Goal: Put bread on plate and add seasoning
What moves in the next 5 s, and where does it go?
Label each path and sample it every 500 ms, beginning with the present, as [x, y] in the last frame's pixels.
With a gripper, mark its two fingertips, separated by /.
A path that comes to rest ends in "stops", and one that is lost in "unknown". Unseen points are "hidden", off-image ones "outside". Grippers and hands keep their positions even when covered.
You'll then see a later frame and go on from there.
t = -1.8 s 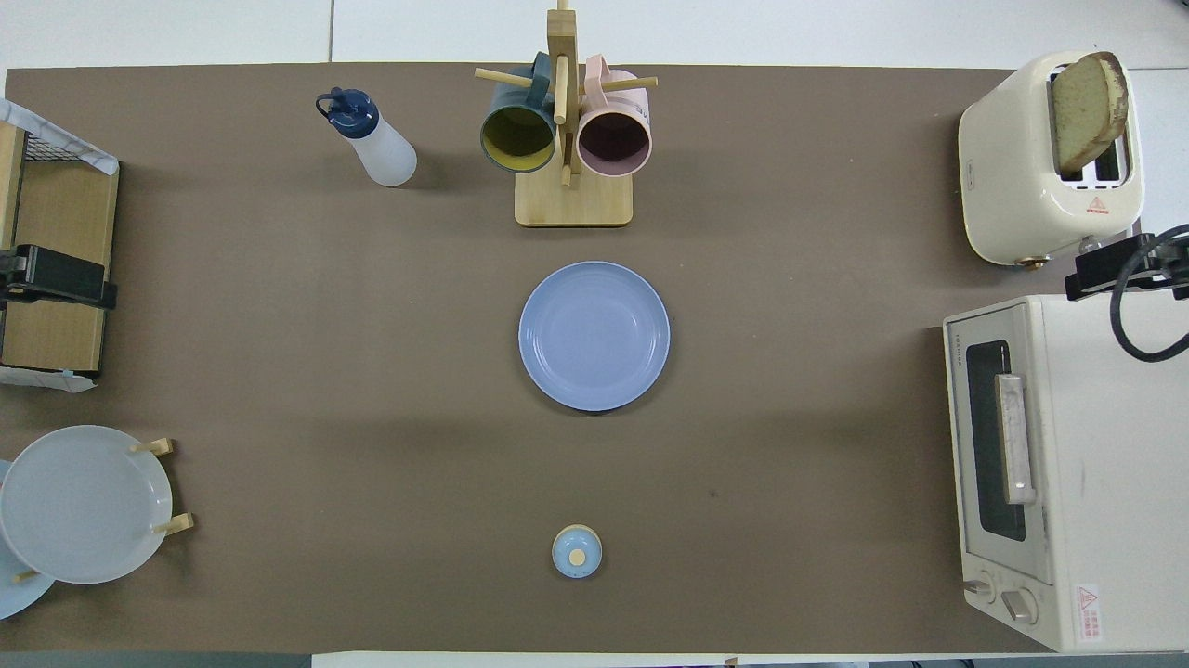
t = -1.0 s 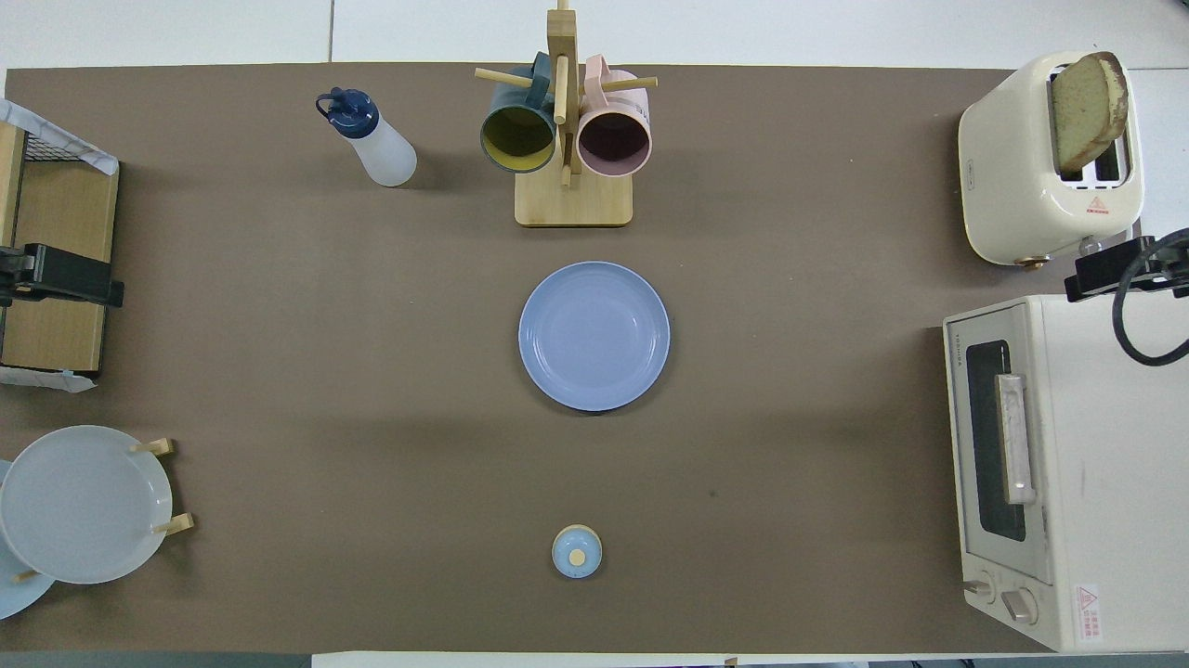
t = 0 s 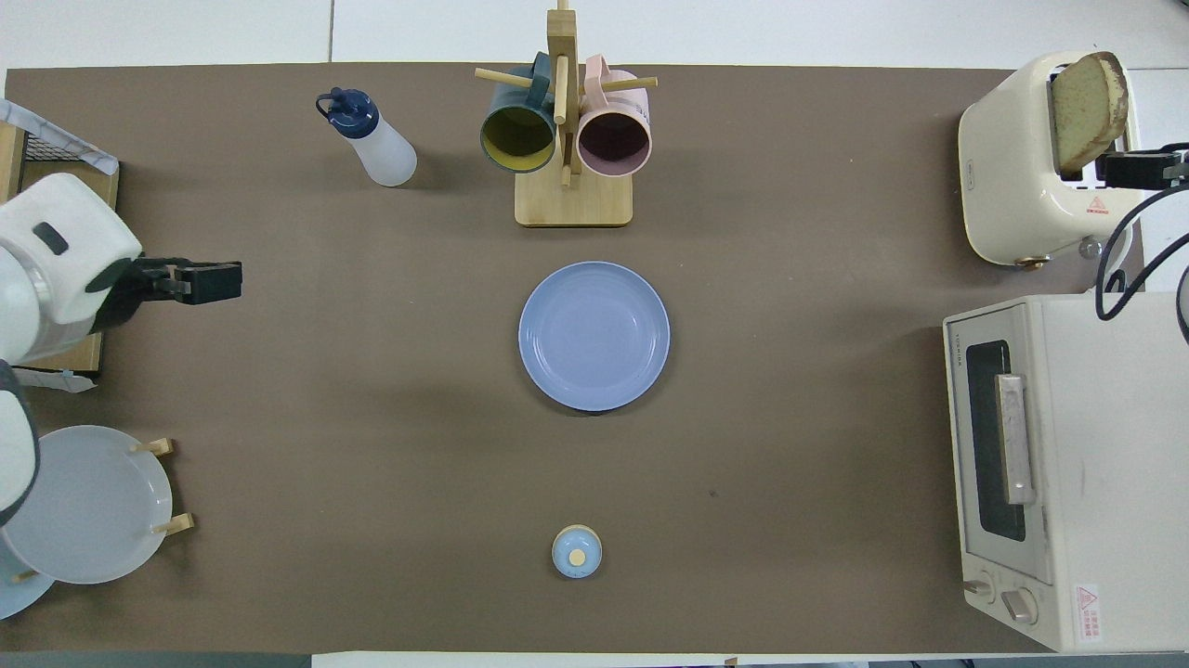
slice of bread: [1087, 115] [1087, 115] [1087, 115] [1081, 128] [1015, 187] [802, 242] [617, 299] [590, 324] stops
robot's left gripper: [248, 270]/[158, 261] [358, 289]/[281, 274] [426, 275]/[362, 267] [432, 242]/[367, 237] [430, 198]/[365, 194] [402, 159]/[334, 157] [414, 146]/[347, 142] [412, 150]/[348, 151] [415, 135]/[352, 140] [402, 131]/[364, 134] [388, 121]/[350, 124]
robot's right gripper: outside/[1102, 156] [1144, 117]/[1055, 132] [1124, 107]/[1089, 113] [1101, 135]/[1092, 137] [1074, 179]/[1066, 182] [816, 226]/[810, 228] [625, 290]/[619, 291] [597, 319]/[592, 319] [589, 319]/[584, 319] [588, 321]/[582, 322] [620, 327]/[615, 327]

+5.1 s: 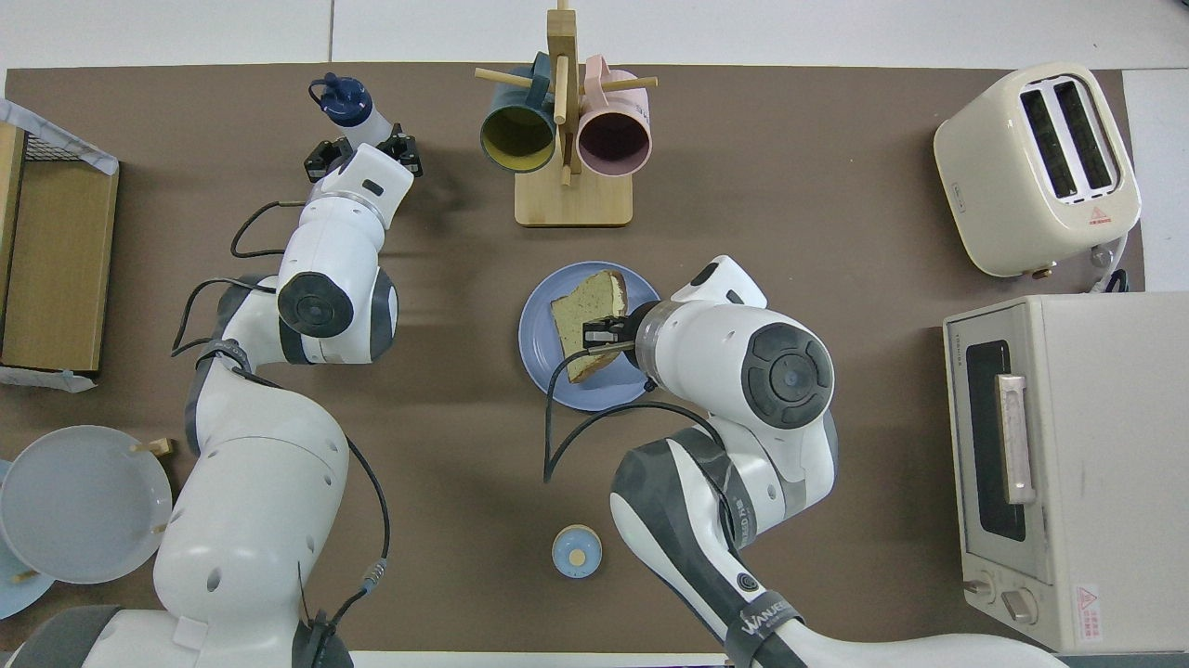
slice of bread: [591, 325] [602, 332] [613, 335] stops
squeeze bottle with blue cap: [364, 130] [346, 111] [309, 186] [364, 321] [395, 414] [386, 429] stops
robot's left gripper: [380, 114]/[345, 116] [357, 121]/[319, 109] [321, 237]/[294, 204] [356, 364]/[344, 322] [390, 448]/[383, 404] [381, 461]/[375, 416] stops
robot's right gripper: [628, 329]/[622, 330] [648, 331]/[635, 331] [707, 305]/[642, 302] [804, 266]/[728, 261] [1020, 284]/[923, 278] [1115, 302]/[1008, 298] [905, 332]/[818, 335] [583, 411]/[473, 398] [491, 439]/[423, 432] [481, 423]/[425, 415] [467, 409]/[430, 403]

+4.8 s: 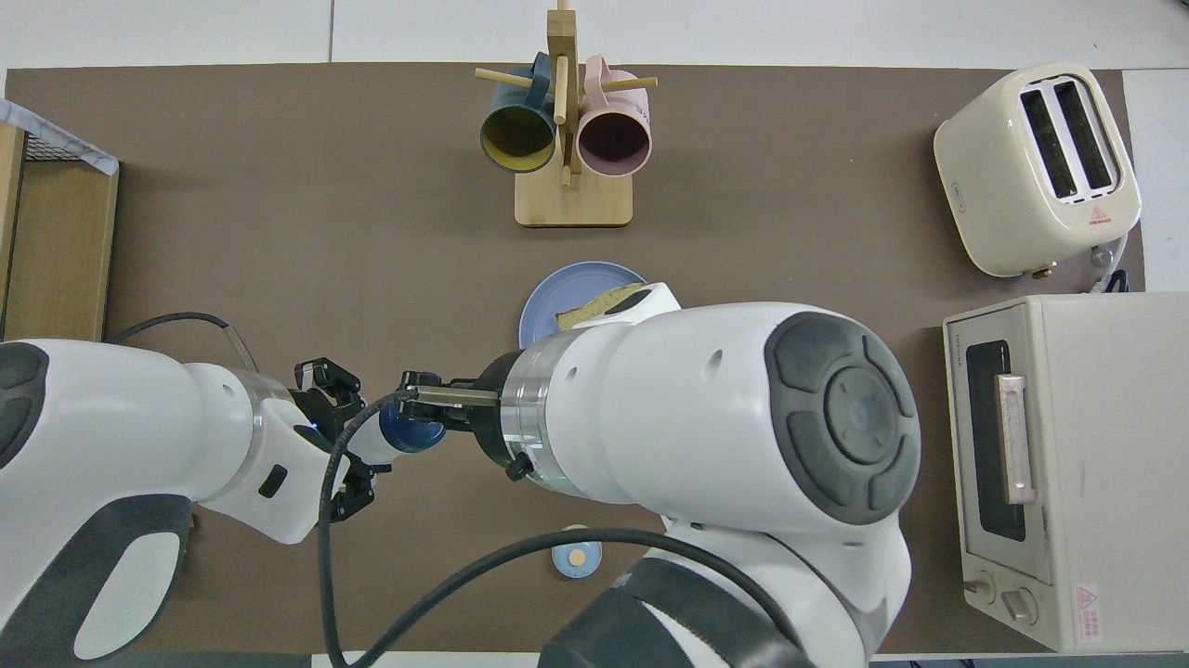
squeeze bottle with blue cap: [385, 430] [385, 430] [391, 427] [393, 428] [389, 411] [426, 373] [457, 347] hidden [463, 365] [449, 367] [471, 363]
robot's left gripper: [381, 463]/[375, 417] [381, 463]/[375, 418] [380, 461]/[374, 416] [383, 462]/[377, 417] [363, 448]/[355, 403] [385, 393]/[375, 351] [424, 375]/[414, 337] [457, 385]/[452, 348] [433, 387]/[427, 348] [417, 390]/[410, 350] [458, 378]/[455, 338]
robot's right gripper: [474, 411]/[424, 403] [454, 406]/[442, 405] [461, 391]/[457, 390] [497, 348]/[488, 345] [922, 275]/[852, 262] [1157, 312]/[1060, 299] [1157, 323]/[1061, 310] [1169, 315]/[1071, 302] [1169, 316]/[1071, 304] [1171, 306]/[1073, 294] [1172, 306]/[1073, 294]

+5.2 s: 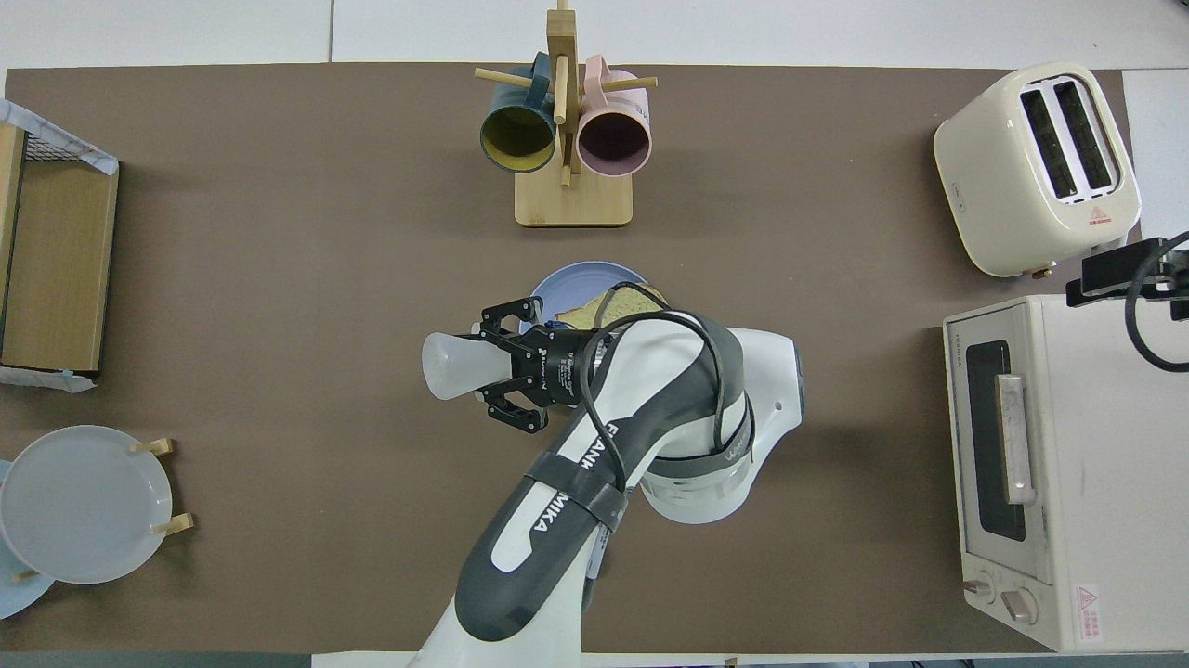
squeeze bottle with blue cap: [489, 360] [446, 332] [479, 349] [462, 336] [442, 319] hidden [297, 180] [274, 153] [278, 147] [310, 145] [345, 142]
robot's left gripper: [453, 374]/[452, 333] [410, 348]/[410, 309] [463, 374]/[467, 336] [426, 349]/[427, 311] [401, 326]/[397, 286] [330, 297]/[309, 254] [293, 239]/[258, 205] [304, 189]/[264, 171] [322, 170]/[283, 165] [350, 158]/[313, 156] [386, 137]/[351, 134]

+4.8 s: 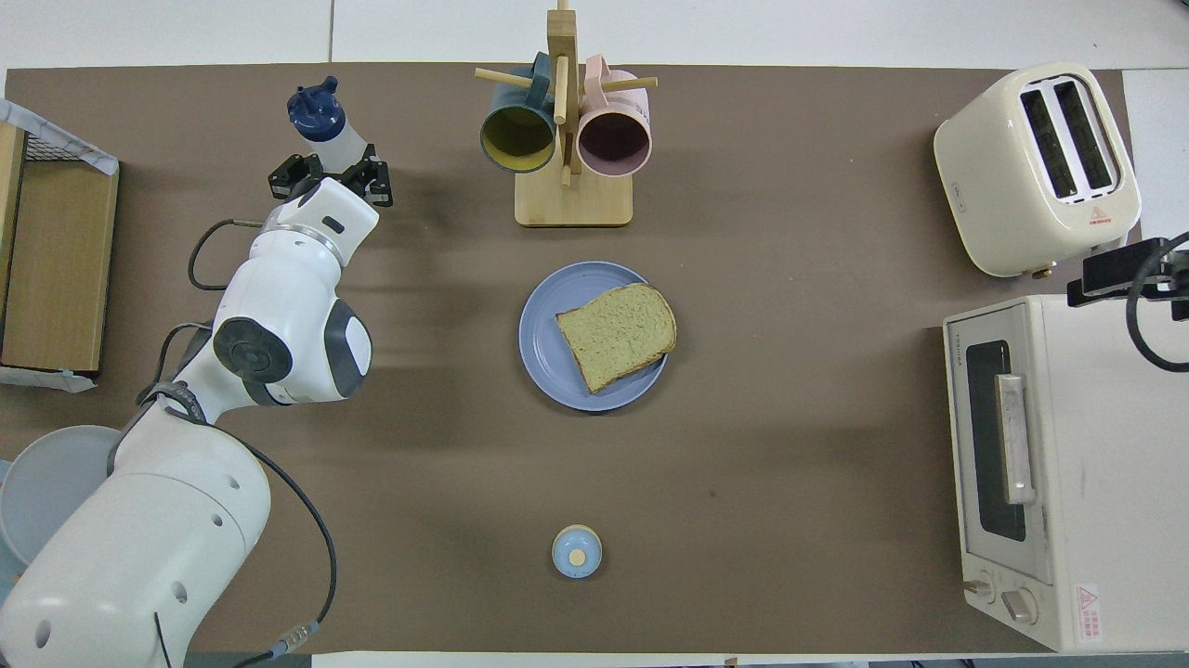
squeeze bottle with blue cap: [336, 143] [357, 141] [373, 144] [375, 158] stops
robot's left gripper: [369, 145]/[333, 143] [392, 132]/[358, 130] [400, 146]/[371, 144] [412, 163]/[358, 159] [416, 173]/[353, 169] [409, 187]/[346, 182] [388, 207]/[320, 202] [349, 217]/[277, 212] [248, 225]/[162, 209] [119, 278]/[17, 262] [85, 311]/outside

